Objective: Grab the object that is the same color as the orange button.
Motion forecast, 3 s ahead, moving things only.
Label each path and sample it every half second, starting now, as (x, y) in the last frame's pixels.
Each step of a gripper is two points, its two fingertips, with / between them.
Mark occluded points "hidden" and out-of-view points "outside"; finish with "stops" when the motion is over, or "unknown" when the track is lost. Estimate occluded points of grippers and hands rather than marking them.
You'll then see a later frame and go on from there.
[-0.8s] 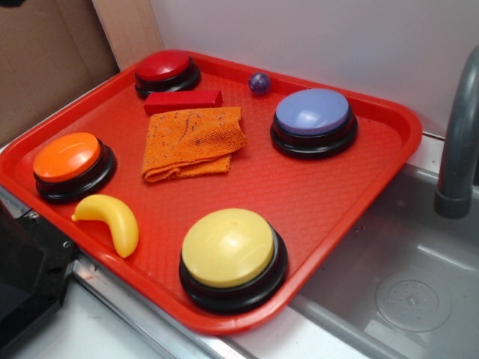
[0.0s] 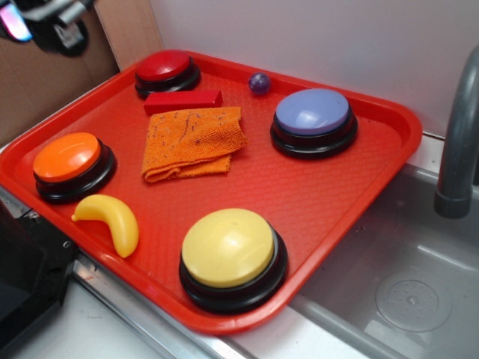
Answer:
orange cloth: (192, 143) (192, 143) (194, 142) (198, 139) (191, 123) (182, 104) (176, 92)
robot's right gripper: (33, 38)/(73, 45) (123, 108)/(171, 117) (172, 143)/(217, 150) (187, 141)/(224, 147) (198, 133)/(222, 137) (185, 128)/(200, 131) (163, 52)/(177, 53)

